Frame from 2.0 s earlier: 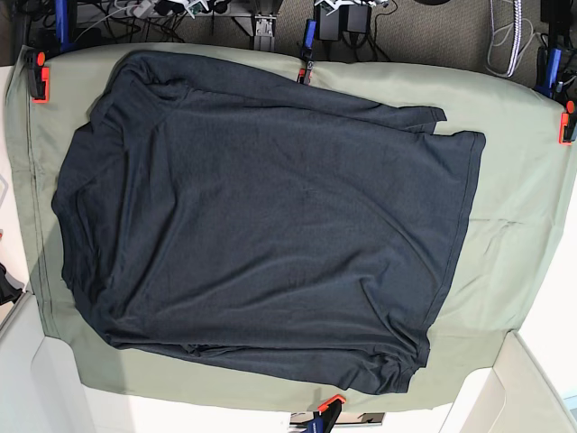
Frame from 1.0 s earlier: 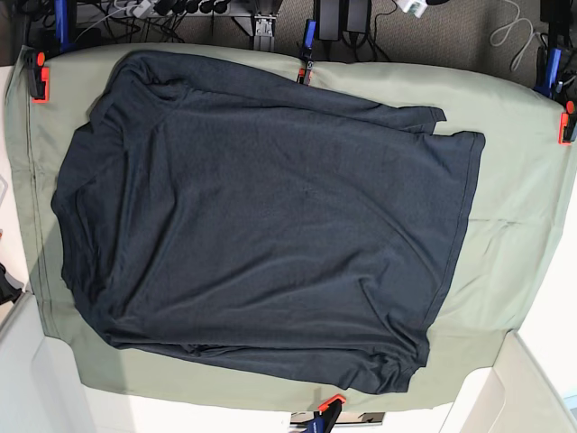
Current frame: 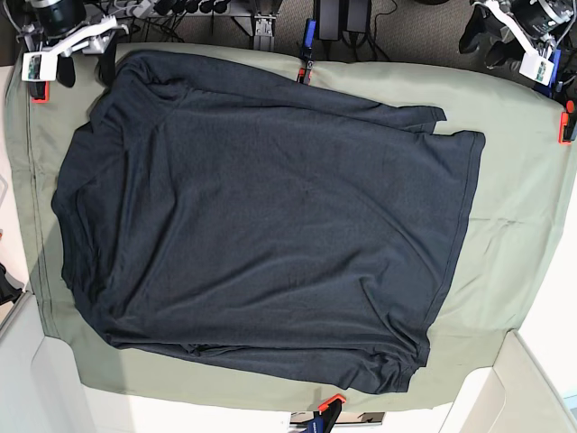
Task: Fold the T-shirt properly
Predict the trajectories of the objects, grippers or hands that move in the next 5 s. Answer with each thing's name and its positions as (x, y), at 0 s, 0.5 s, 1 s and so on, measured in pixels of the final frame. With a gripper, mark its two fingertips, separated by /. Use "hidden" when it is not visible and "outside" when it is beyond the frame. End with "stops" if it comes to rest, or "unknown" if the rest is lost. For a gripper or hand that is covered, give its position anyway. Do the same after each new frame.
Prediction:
robot's left gripper: (480, 64)/(453, 51) (489, 115)/(462, 104) (455, 130)/(432, 121) (445, 111)/(424, 103) (397, 111)/(377, 96) (390, 100)/(388, 98) (400, 100)/(398, 98) (438, 78)/(436, 76) (471, 135)/(469, 133) (468, 175)/(466, 174) (459, 150)/(457, 149)
robot's right gripper: (90, 87)/(58, 86) (89, 96)/(61, 91) (88, 95)/(59, 90) (88, 94)/(59, 89) (88, 94)/(59, 89) (98, 92)/(81, 92) (93, 92)/(92, 92) (65, 94)/(64, 94) (43, 146)/(43, 146) (45, 175)/(45, 175) (87, 142)/(68, 141)

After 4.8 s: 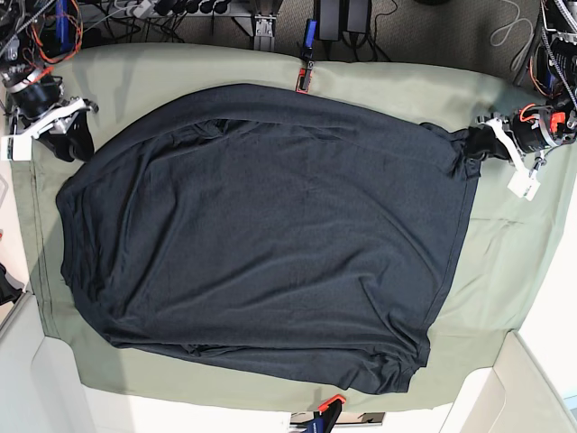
dark navy long-sleeved T-shirt: (264, 235) (264, 235) (264, 235) (261, 229) (257, 236) (258, 245) stops
robot's left gripper: (462, 153)/(461, 152) (459, 150)/(457, 150) (459, 149)/(457, 149) (453, 132)/(451, 130) (464, 150)/(463, 148) (466, 186)/(464, 185) (468, 182)/(452, 174) (485, 139)/(472, 134) (450, 136)/(438, 133) (443, 131)/(442, 130) (447, 129)/(446, 129)
robot's right gripper: (72, 161)/(59, 159) (107, 140)/(88, 137) (117, 142)/(109, 140) (86, 130)/(85, 130) (40, 152)/(39, 152) (58, 184)/(57, 184) (74, 198)/(61, 191) (63, 181)/(49, 174) (63, 176)/(50, 169) (58, 173)/(45, 165) (47, 175)/(33, 166)

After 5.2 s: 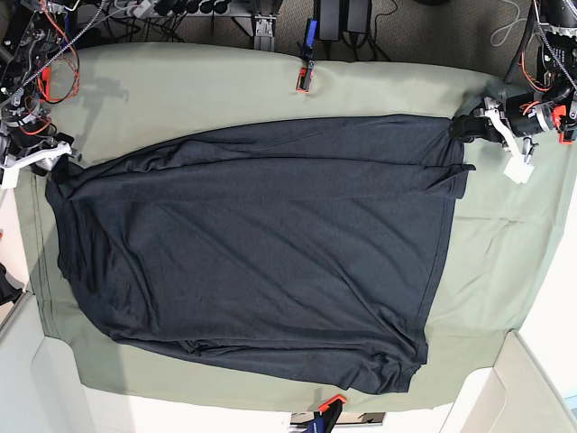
dark navy long-sleeved T-shirt: (259, 245) (260, 247) (258, 260) (256, 275) stops
robot's left gripper: (448, 129)/(446, 129) (465, 120)/(463, 120) (486, 176)/(484, 175) (482, 220)/(480, 219) (460, 215)/(443, 206) (487, 241)/(475, 235) (441, 178)/(430, 174) (431, 192)/(417, 192) (426, 210)/(411, 210) (423, 214)/(416, 214) (427, 210)/(425, 210)
robot's right gripper: (48, 181)/(33, 173) (47, 172)/(45, 171) (22, 205)/(20, 204) (37, 223)/(35, 222) (48, 231)/(31, 220) (21, 222)/(6, 210) (51, 201)/(37, 188) (54, 210)/(40, 198) (64, 223)/(49, 211) (75, 238)/(61, 225) (76, 226)/(76, 226)

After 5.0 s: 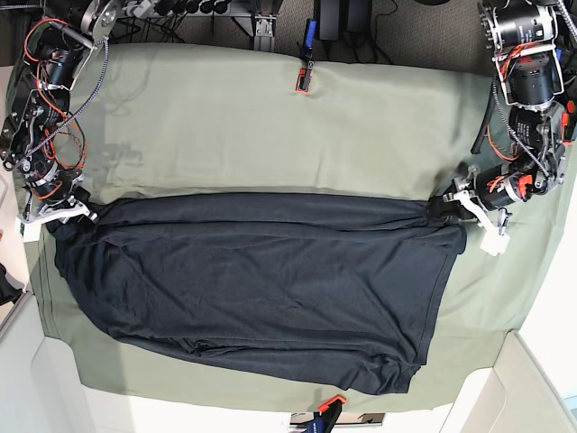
dark navy long-sleeved T-shirt: (255, 279) (261, 261) (266, 232) (268, 224) (269, 219) stops
robot's left gripper: (427, 210)/(425, 210) (457, 168)/(455, 168) (483, 131)/(481, 130) (483, 125)/(481, 124) (485, 125)/(474, 119) (491, 193)/(479, 186) (496, 252)/(478, 249) (477, 271)/(457, 274) (470, 271)/(450, 275) (448, 266)/(432, 268) (461, 278)/(459, 278)
robot's right gripper: (76, 226)/(76, 226) (71, 186)/(70, 186) (51, 138)/(50, 138) (48, 123)/(48, 123) (52, 124)/(38, 121) (31, 240)/(16, 233) (74, 251)/(59, 246) (75, 242)/(60, 237) (76, 242)/(61, 237) (76, 242)/(61, 237) (70, 238)/(68, 237)

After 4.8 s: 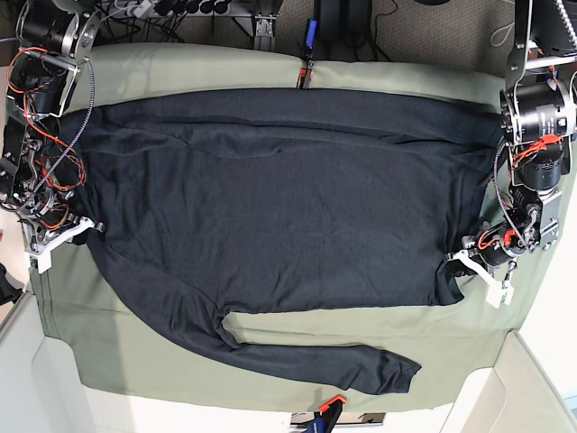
dark navy long-sleeved T-shirt: (269, 219) (273, 216) (271, 201) (265, 189) stops
robot's left gripper: (442, 266)/(440, 266) (480, 287)/(479, 287) (468, 243)/(466, 242) (466, 198)/(464, 196) (475, 237)/(457, 221) (454, 223)/(437, 215) (452, 217)/(434, 208) (444, 211)/(439, 207) (472, 236)/(467, 231) (468, 224)/(446, 209) (448, 206)/(446, 205)
robot's right gripper: (73, 239)/(72, 238) (47, 253)/(45, 252) (47, 219)/(46, 218) (27, 189)/(25, 188) (35, 196)/(19, 191) (38, 204)/(22, 199) (81, 229)/(64, 225) (85, 232)/(84, 232) (62, 241)/(61, 241) (68, 216)/(67, 216) (68, 216)/(67, 216)

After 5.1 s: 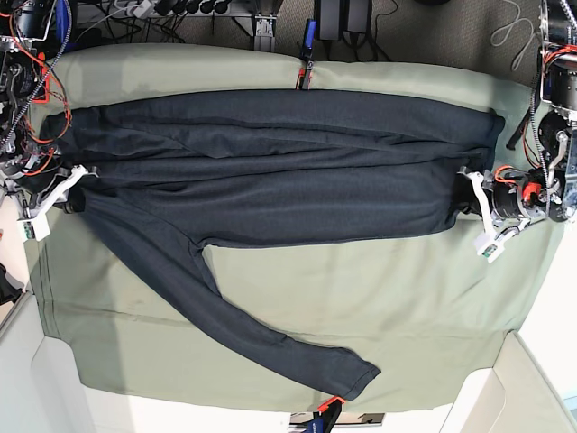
dark navy long-sleeved T-shirt: (262, 189) (257, 179) (255, 175) (254, 175) (254, 175) (254, 175) (257, 172) (261, 169) (261, 169) (261, 169) (264, 161)
robot's left gripper: (450, 202)/(448, 200) (462, 181)/(460, 179) (467, 167)/(454, 149) (459, 169)/(446, 152) (458, 169)/(445, 152) (458, 169)/(445, 152) (442, 181)/(429, 161) (391, 202)/(377, 182) (315, 265)/(292, 254) (280, 264)/(254, 252) (317, 261)/(316, 260)
robot's right gripper: (68, 216)/(67, 216) (51, 201)/(50, 201) (52, 186)/(34, 183) (88, 272)/(66, 269) (154, 263)/(132, 263) (183, 261)/(180, 261) (220, 231)/(218, 232) (242, 136)/(219, 149) (162, 168)/(137, 173) (142, 170)/(117, 175) (141, 169)/(116, 173)

